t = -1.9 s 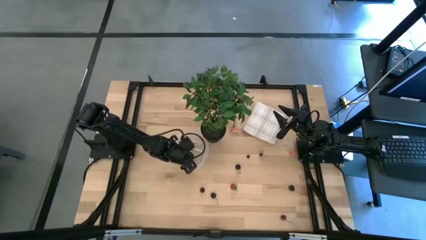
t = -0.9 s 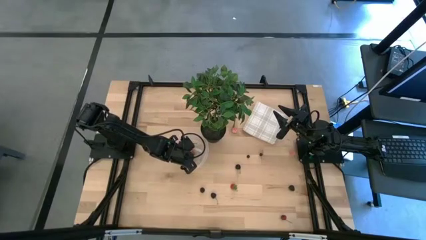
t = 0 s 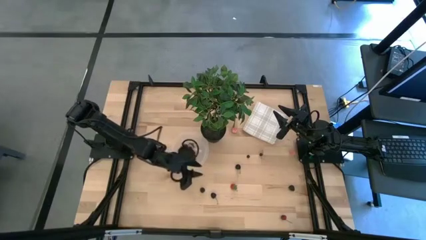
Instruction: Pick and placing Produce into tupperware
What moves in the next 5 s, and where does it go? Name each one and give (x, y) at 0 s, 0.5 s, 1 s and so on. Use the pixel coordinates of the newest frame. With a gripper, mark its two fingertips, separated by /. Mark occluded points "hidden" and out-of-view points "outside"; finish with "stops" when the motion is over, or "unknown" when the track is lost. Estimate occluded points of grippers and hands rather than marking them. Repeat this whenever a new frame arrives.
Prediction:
robot's left gripper: (202, 166)/(203, 174) (206, 174)/(205, 183) (208, 182)/(208, 190) (206, 185)/(206, 194) (206, 184)/(205, 193) (204, 185)/(204, 193) (204, 186)/(203, 194) (204, 185)/(204, 193) (204, 186)/(204, 191) (203, 186)/(203, 191) (192, 167)/(192, 172)

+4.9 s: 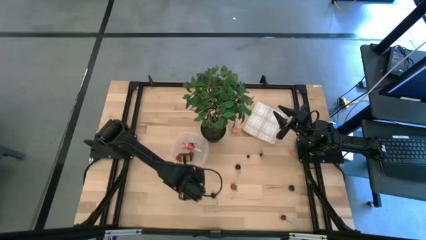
robot's left gripper: (192, 171)/(192, 176) (186, 154)/(187, 158) (186, 148)/(187, 152) (186, 146)/(187, 150) (186, 145)/(188, 150) (187, 147)/(189, 154) (197, 168)/(197, 177) (207, 176)/(206, 184) (216, 184)/(214, 193) (218, 191)/(216, 199) (219, 193)/(216, 201)

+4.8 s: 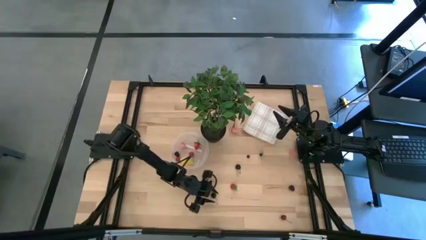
dark cherry: (214, 195) (214, 195) (214, 195) hidden hidden hidden hidden hidden hidden (190, 139) (190, 139)
robot's left gripper: (219, 194)/(216, 202) (219, 193)/(216, 201) (219, 194)/(216, 202) (218, 196)/(217, 200) (211, 187)/(210, 192) (195, 155)/(195, 160) (187, 139)/(188, 144) (188, 139)/(190, 144) (188, 139)/(190, 145) (192, 144)/(193, 149) (182, 149)/(181, 155)

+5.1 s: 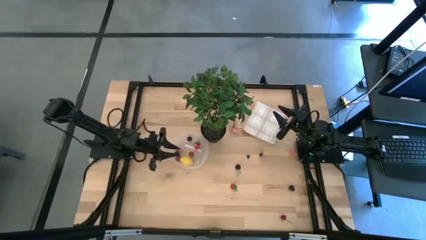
robot's left gripper: (180, 149)/(179, 154) (178, 143)/(177, 149) (171, 116)/(173, 121) (164, 109)/(167, 114) stops
robot's right gripper: (274, 111)/(279, 106) (274, 111)/(279, 106) (274, 111)/(278, 106) (274, 111)/(278, 106) (270, 128)/(271, 120) (257, 137)/(257, 129) (243, 160)/(243, 152) (233, 168)/(233, 161) (235, 173)/(235, 166) (234, 174)/(234, 166) (237, 175)/(238, 168)

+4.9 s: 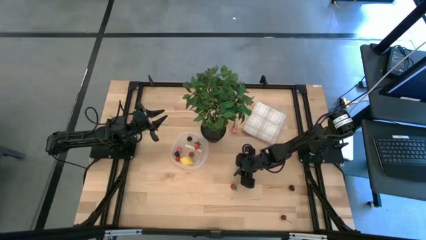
robot's right gripper: (237, 174)/(238, 167) (234, 181)/(234, 174) (229, 184)/(229, 176) (230, 190)/(230, 182) (233, 191)/(233, 183) (235, 190)/(235, 182) (235, 188)/(235, 184) (220, 177)/(220, 172) (196, 154)/(196, 150) (192, 150)/(193, 146) (192, 151)/(193, 147)

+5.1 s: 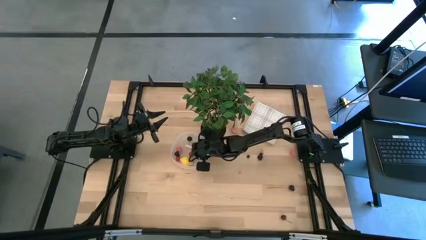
robot's right gripper: (192, 151)/(193, 147) (192, 151)/(193, 146) (192, 151)/(193, 146) (192, 151)/(193, 146) (192, 151)/(193, 146) (192, 151)/(193, 146) (192, 152)/(193, 145) (192, 155)/(194, 145) (205, 160)/(207, 149) (230, 160)/(233, 150) (244, 158)/(248, 148)

